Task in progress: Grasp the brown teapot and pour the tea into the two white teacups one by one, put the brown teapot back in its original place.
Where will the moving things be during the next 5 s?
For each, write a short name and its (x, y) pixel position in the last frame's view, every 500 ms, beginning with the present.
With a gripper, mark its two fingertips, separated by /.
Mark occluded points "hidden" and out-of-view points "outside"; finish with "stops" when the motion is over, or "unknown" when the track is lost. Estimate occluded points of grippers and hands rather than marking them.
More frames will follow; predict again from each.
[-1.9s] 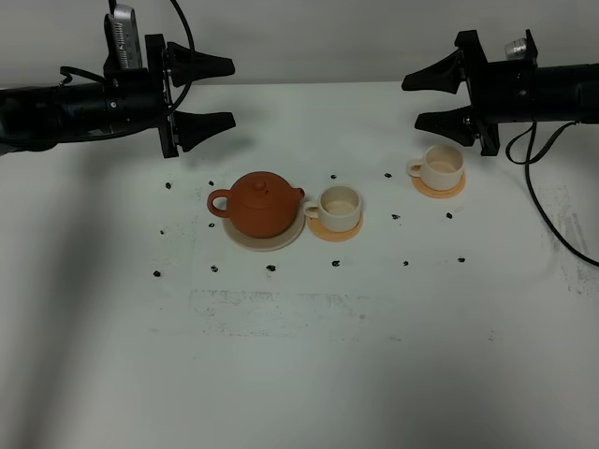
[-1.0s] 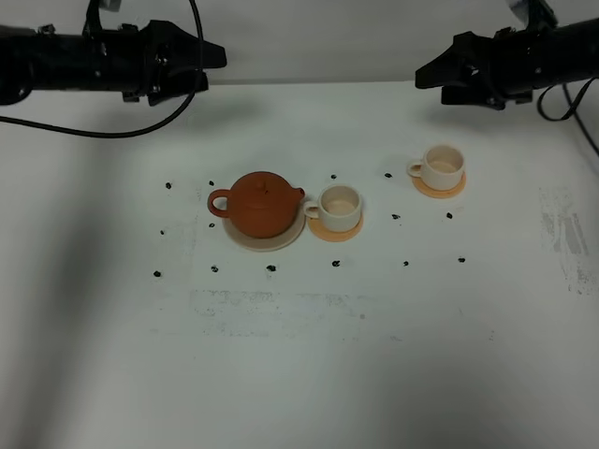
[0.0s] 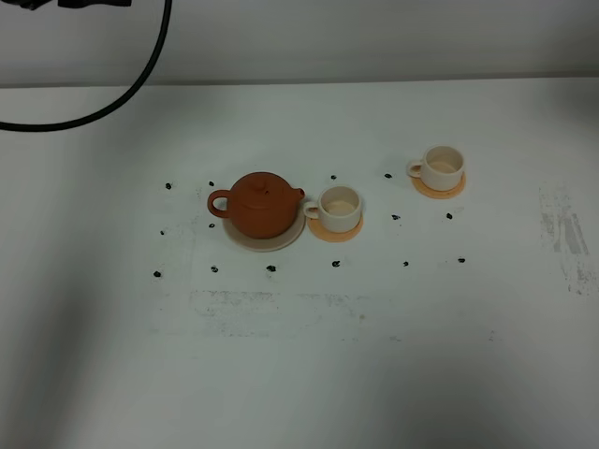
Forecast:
left gripper: (130, 0)/(130, 0) (81, 38)/(94, 27) (50, 62)/(66, 44) (52, 71)/(68, 55) (58, 90)/(76, 77) (73, 103)/(90, 95) (90, 120)/(103, 115) (107, 160)/(120, 154) (122, 195)/(135, 185) (132, 198)/(146, 181) (155, 213)/(179, 198)

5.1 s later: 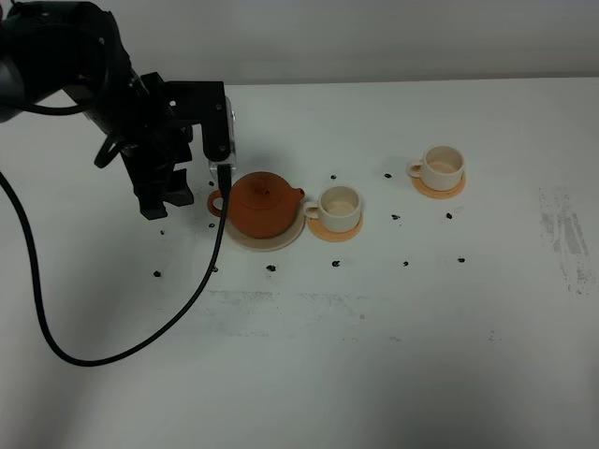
brown teapot: (259, 204) (259, 204) (259, 204) (259, 204) (259, 204) (259, 204) (258, 206) (271, 200) (271, 196) (280, 167) (289, 135)
left gripper: (161, 216)/(187, 202) (180, 224)/(204, 209) (193, 229)/(216, 213) (198, 230)/(219, 215) (201, 229)/(221, 215) (206, 224)/(222, 212) (214, 211)/(221, 205) (228, 206)/(233, 201) (227, 203)/(232, 198) (235, 172)/(240, 166) (244, 138)/(249, 133)

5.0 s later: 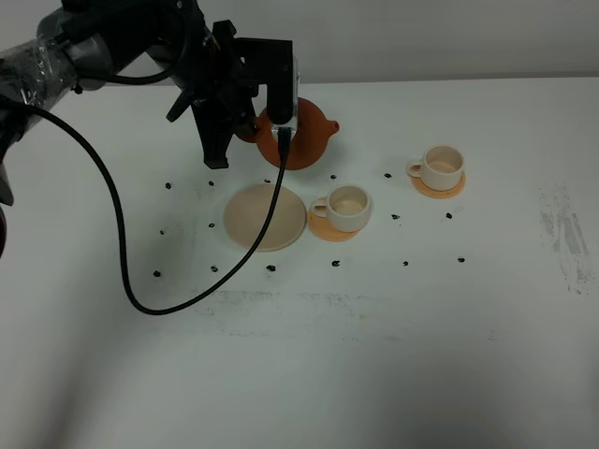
brown teapot: (290, 133) (292, 146) (297, 152) (303, 152) (306, 151) (311, 149) (314, 148) (319, 146) (317, 144) (320, 143) (324, 142)
left gripper: (244, 136)/(250, 130) (249, 138)/(255, 133) (258, 136)/(263, 131) (268, 131)/(272, 126) (274, 128)/(279, 123) (281, 122)/(286, 118) (286, 121)/(291, 116) (293, 117)/(298, 112) (294, 113)/(298, 109) (298, 111)/(303, 107) (304, 110)/(309, 105)

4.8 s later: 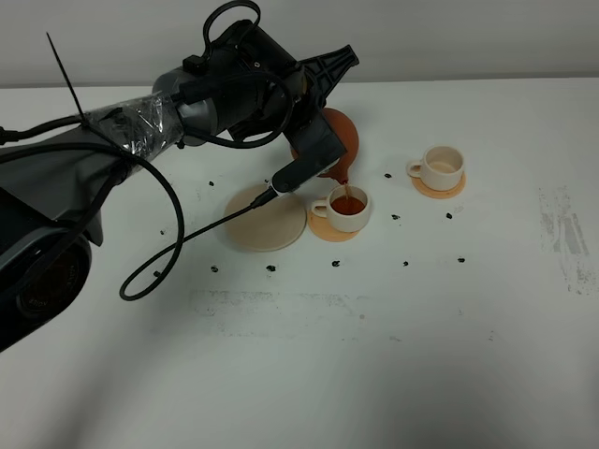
brown teapot: (324, 142) (325, 141) (327, 142) (328, 146) (316, 143) (303, 160) (302, 206) (302, 240) (303, 263) (322, 196) (354, 129)
left gripper: (303, 110)/(308, 106) (305, 109)/(310, 104) (308, 109)/(313, 104) (307, 113)/(312, 108) (290, 114)/(294, 109) (269, 141)/(274, 136) (259, 200)/(264, 194) (255, 246)/(261, 240) (259, 268)/(264, 262) (274, 205)/(280, 199) (309, 135)/(314, 129)

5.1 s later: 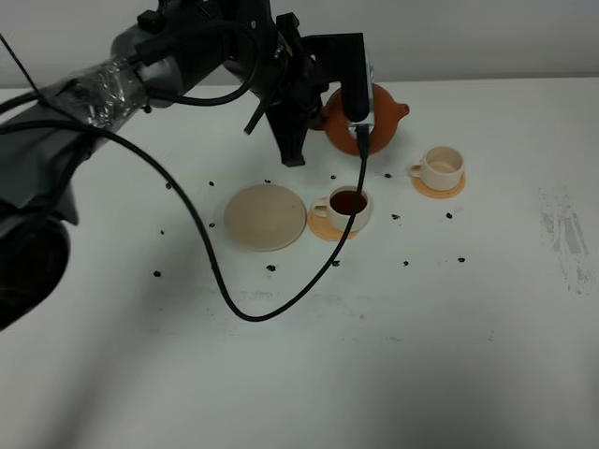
brown teapot: (359, 119) (374, 135) (380, 125) (388, 124) (397, 122) (404, 115) (409, 115) (417, 111) (420, 102) stops
left gripper: (315, 124)/(320, 118) (333, 133)/(337, 127) (342, 122)/(345, 115) (355, 114)/(357, 108) (368, 106)/(370, 100) (378, 95)/(380, 89) (387, 92)/(388, 86) (398, 84)/(400, 79) (404, 74)/(406, 69) (408, 73)/(409, 68) (412, 72)/(413, 67)

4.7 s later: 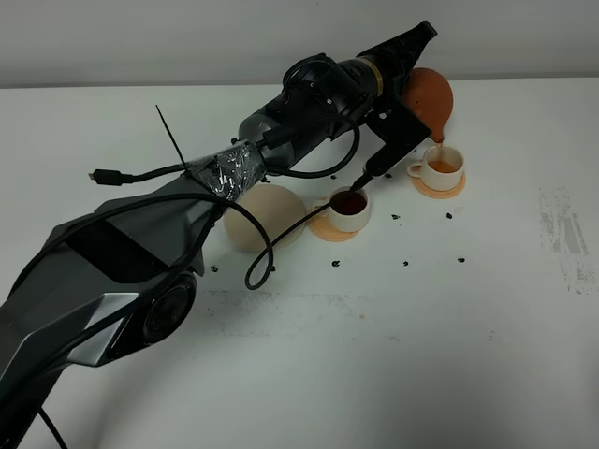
brown teapot: (423, 101) (426, 102) (426, 101) (426, 101) (429, 99) (432, 98) (437, 98) (437, 107) (439, 114) (447, 109) (453, 125)
left gripper: (409, 72)/(411, 67) (414, 72)/(415, 67) (416, 71)/(417, 66) (418, 70)/(420, 65) (422, 68)/(424, 64) (426, 67)/(428, 63) (431, 67)/(433, 63) (429, 75)/(430, 71) (420, 85)/(422, 80) (411, 92)/(414, 86) (404, 121)/(408, 114)

